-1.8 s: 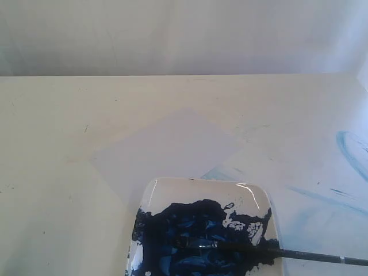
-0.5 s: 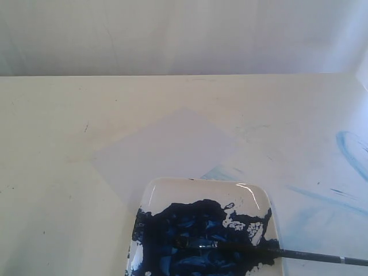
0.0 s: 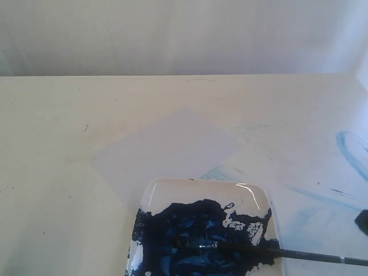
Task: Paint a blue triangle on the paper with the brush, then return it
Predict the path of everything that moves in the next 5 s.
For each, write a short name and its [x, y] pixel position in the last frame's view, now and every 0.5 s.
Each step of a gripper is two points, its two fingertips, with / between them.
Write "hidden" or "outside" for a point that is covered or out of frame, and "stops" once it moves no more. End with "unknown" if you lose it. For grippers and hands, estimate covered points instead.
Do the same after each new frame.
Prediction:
robot's right gripper: [362, 217]/[362, 217] [338, 258]/[338, 258] [350, 265]/[350, 265] [348, 234]/[358, 261] [346, 240]/[351, 269] [348, 246]/[350, 274] [349, 244]/[349, 273] [350, 243]/[349, 272] [348, 244]/[347, 273] [345, 247]/outside [333, 266]/outside

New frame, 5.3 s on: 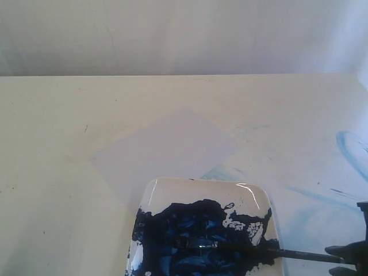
robot's right gripper: [329, 250]/[332, 270] [330, 248]/[332, 269] [329, 258]/outside [333, 245]/outside [334, 244]/outside [334, 243]/[338, 275] [323, 219]/[331, 251] [316, 224]/[327, 256] [318, 235]/[328, 266] [320, 236]/[330, 268] [315, 235]/[325, 266]

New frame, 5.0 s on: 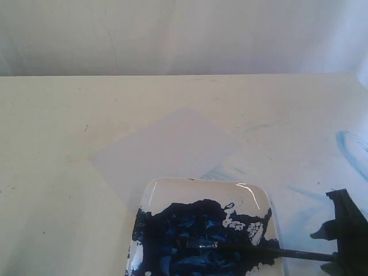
black paintbrush: [290, 254] [290, 242] [290, 241] [289, 235] [289, 235] [288, 234] [288, 232] [287, 230] [286, 228] [288, 223] [296, 202]
robot's right gripper: [315, 235]/[325, 266] [307, 225]/[317, 254] [305, 225]/[313, 249] [299, 216]/[306, 240] [299, 215]/[306, 239] [300, 217]/[306, 237] [302, 220]/[307, 234] [293, 220]/[298, 234] [292, 218]/[296, 232] [294, 220]/[296, 228] [305, 194]/[307, 201]

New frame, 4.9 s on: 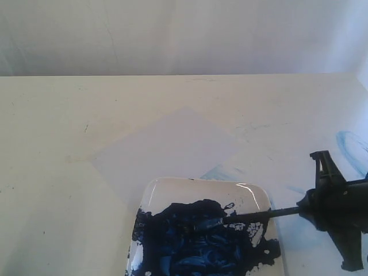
black paintbrush: [294, 210] [302, 167] [291, 123] [256, 100] [242, 120] [249, 146] [253, 144] [255, 144] [254, 144] [261, 145] [259, 145]
robot's right gripper: [302, 205]/[304, 213] [324, 148]/[327, 154] [328, 103]/[335, 107] [247, 70]/[253, 68] [228, 100]/[233, 97] [237, 133]/[242, 129] [240, 129]/[245, 125] [242, 126]/[247, 123] [242, 126]/[247, 123] [247, 125]/[253, 123] [247, 125]/[252, 123]

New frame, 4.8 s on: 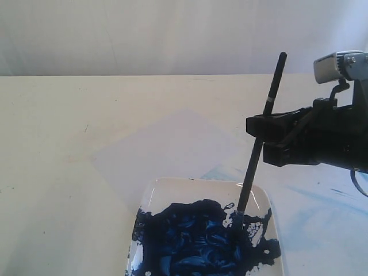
black paintbrush: [258, 145] [259, 145] [263, 135] [266, 125] [270, 86] [271, 76] [262, 84] [251, 81] [225, 65] [184, 54] [153, 54]
robot's left gripper: outside outside outside outside outside [94, 133]/[95, 133] [109, 157]/[110, 157] [111, 163]/[112, 163] [112, 166]/[113, 166] stops
robot's right gripper: [247, 125]/[252, 123] [248, 125]/[253, 123] [255, 124]/[260, 123] [256, 121]/[261, 119] [262, 51]/[268, 49] [262, 50]/[268, 49] [253, 60]/[259, 59] [243, 56]/[249, 54] [216, 45]/[221, 44] [162, 52]/[165, 49] [141, 34]/[146, 32]

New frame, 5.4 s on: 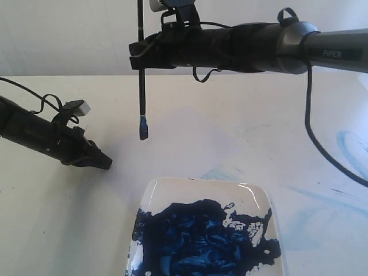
black paintbrush: [141, 66] [146, 67] [151, 69] [157, 70] [168, 64] [176, 58] [178, 54] [157, 63] [154, 69] [163, 74] [169, 76]
robot's right gripper: [131, 50]/[136, 48] [133, 50]/[138, 49] [139, 53]/[144, 51] [148, 55]/[152, 54] [158, 52]/[163, 51] [177, 44]/[182, 43] [166, 31]/[171, 29] [133, 44]/[138, 43] [158, 41]/[164, 41] [176, 46]/[182, 48] [174, 55]/[179, 57]

